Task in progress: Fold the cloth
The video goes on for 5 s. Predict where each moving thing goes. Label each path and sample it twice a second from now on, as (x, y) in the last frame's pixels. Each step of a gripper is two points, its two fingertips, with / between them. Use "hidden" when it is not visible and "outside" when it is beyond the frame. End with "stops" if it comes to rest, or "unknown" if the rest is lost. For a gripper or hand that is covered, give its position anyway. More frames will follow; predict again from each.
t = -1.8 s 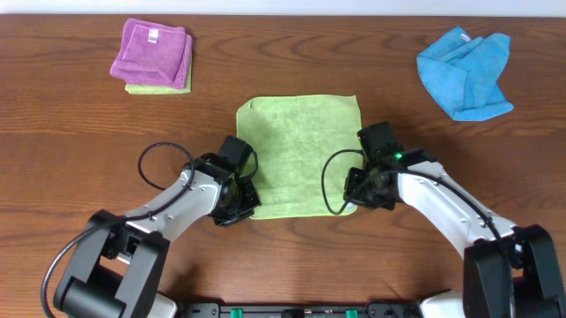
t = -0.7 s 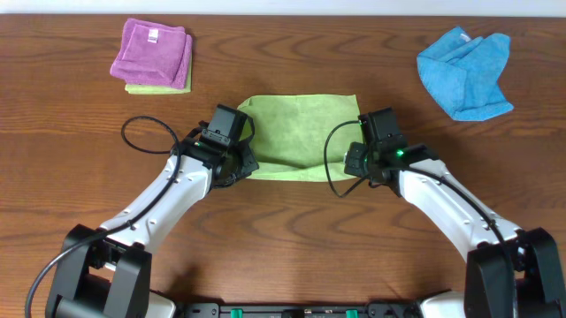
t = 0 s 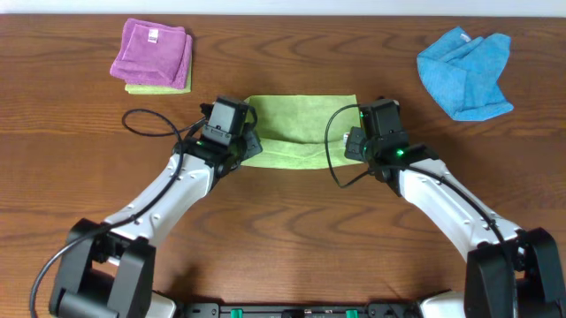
robot's left gripper: (248, 141)/(248, 140) (239, 123)/(240, 123) (240, 116)/(241, 115) (247, 98)/(247, 98) (242, 102)/(243, 102) (234, 109)/(251, 103) (222, 119)/(256, 107) (223, 119)/(258, 107) (227, 109)/(261, 98) (223, 107)/(257, 96) (223, 107)/(257, 96)
robot's right gripper: (362, 139)/(362, 139) (367, 118)/(367, 118) (360, 117)/(360, 117) (359, 113)/(359, 113) (359, 103)/(359, 103) (342, 100)/(378, 104) (343, 116)/(382, 119) (338, 117)/(374, 120) (348, 114)/(374, 118) (347, 116)/(362, 119) (347, 107)/(356, 110)

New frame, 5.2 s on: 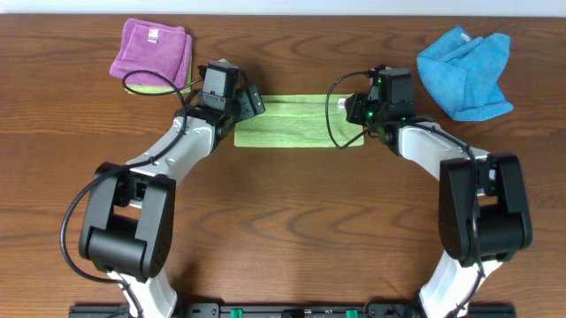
robot's left gripper: (223, 107)/(257, 96) (223, 109)/(257, 97) (228, 110)/(262, 99) (235, 117)/(266, 102) (240, 110)/(267, 91) (249, 106)/(257, 100) (244, 107)/(259, 95) (238, 95)/(264, 76) (241, 101)/(271, 84) (241, 120)/(273, 108) (248, 128)/(281, 117)
robot's right gripper: (348, 102)/(356, 104) (350, 93)/(363, 95) (351, 91)/(363, 93) (351, 91)/(363, 93) (351, 92)/(361, 95) (345, 93)/(357, 96) (345, 94)/(357, 96) (342, 100)/(353, 102) (334, 106)/(365, 108) (337, 124)/(372, 125) (331, 127)/(366, 127)

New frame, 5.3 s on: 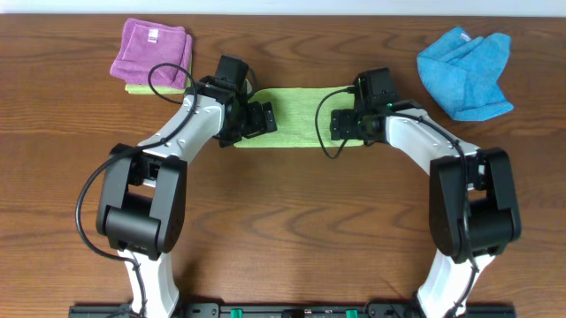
light green cloth: (299, 117) (299, 118) (299, 118) (300, 119) (300, 120) (302, 122) (301, 124) (301, 126) (300, 126) (298, 128) (294, 128)
robot's left gripper: (242, 137)/(275, 127) (241, 137)/(275, 127) (242, 143)/(271, 135) (252, 140)/(253, 140) (251, 142)/(252, 142) (250, 143)/(251, 143) (248, 151)/(249, 151) stops
robot's right gripper: (333, 128)/(364, 128) (343, 129)/(355, 130) (349, 131)/(349, 131) (348, 134)/(348, 134) (349, 118)/(349, 118) (327, 116)/(364, 117) (341, 128)/(379, 138) (336, 138)/(367, 147) (344, 133)/(352, 136) (347, 140)/(347, 140) (329, 139)/(329, 139)

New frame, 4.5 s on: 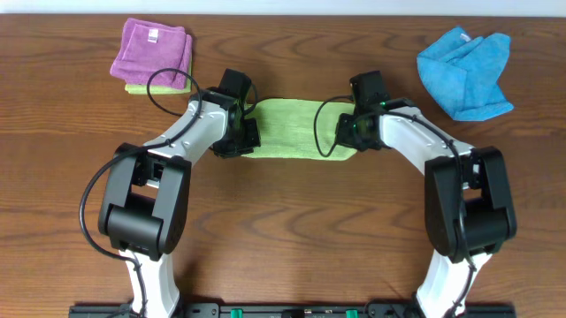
light green cloth: (298, 128) (294, 128) (291, 128) (287, 128) (285, 129) (281, 129) (279, 130) (269, 131) (264, 130) (262, 128) (256, 129)
robot's left gripper: (246, 151)/(249, 150) (246, 151)/(249, 151) (242, 153)/(245, 152) (241, 153)/(245, 152) (242, 154)/(243, 153) (225, 155)/(257, 151) (210, 140)/(244, 134) (170, 145)/(208, 135) (170, 147)/(208, 137) stops
robot's right gripper: (347, 140)/(347, 140) (329, 139)/(329, 139) (337, 126)/(337, 126) (332, 117)/(332, 117) (326, 117)/(326, 117) (328, 118)/(328, 118) (328, 118)/(328, 118) (301, 124)/(301, 124) (290, 111)/(290, 111) (284, 108)/(284, 108) (264, 115)/(264, 115)

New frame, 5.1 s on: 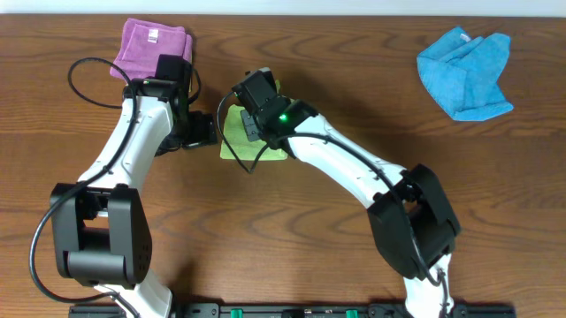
robot's left gripper: (168, 148)/(208, 141) (164, 148)/(205, 141) (164, 148)/(205, 141) (159, 147)/(201, 140) (160, 144)/(201, 138) (184, 150)/(222, 140) (219, 147)/(250, 133) (227, 137)/(260, 124) (229, 134)/(260, 118) (236, 129)/(259, 116) (246, 123)/(247, 123)
robot's right gripper: (262, 116)/(262, 116) (249, 133)/(249, 133) (227, 137)/(266, 126) (217, 137)/(257, 126) (211, 120)/(255, 108) (245, 137)/(286, 129) (326, 103)/(367, 110) (358, 96)/(398, 107) stops

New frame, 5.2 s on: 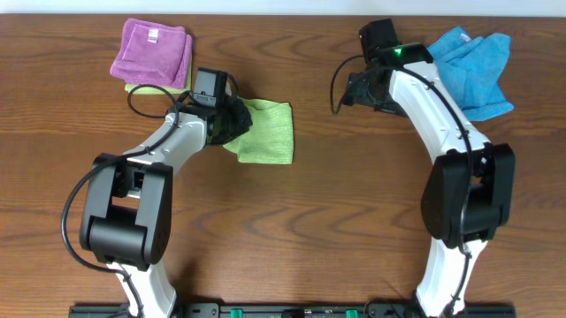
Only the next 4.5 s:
robot's left gripper: (246, 125)/(248, 124) (219, 140)/(238, 129) (220, 133)/(238, 120) (214, 133)/(235, 120) (138, 144)/(160, 126) (111, 151)/(136, 131) (105, 145)/(135, 123) stops
robot's right gripper: (357, 100)/(397, 109) (357, 100)/(397, 109) (357, 100)/(397, 109) (320, 107)/(353, 107) (258, 160)/(288, 137) (265, 171)/(286, 135) (257, 173)/(267, 144) (251, 156)/(255, 146) (265, 126)/(267, 123) (281, 112)/(282, 111)

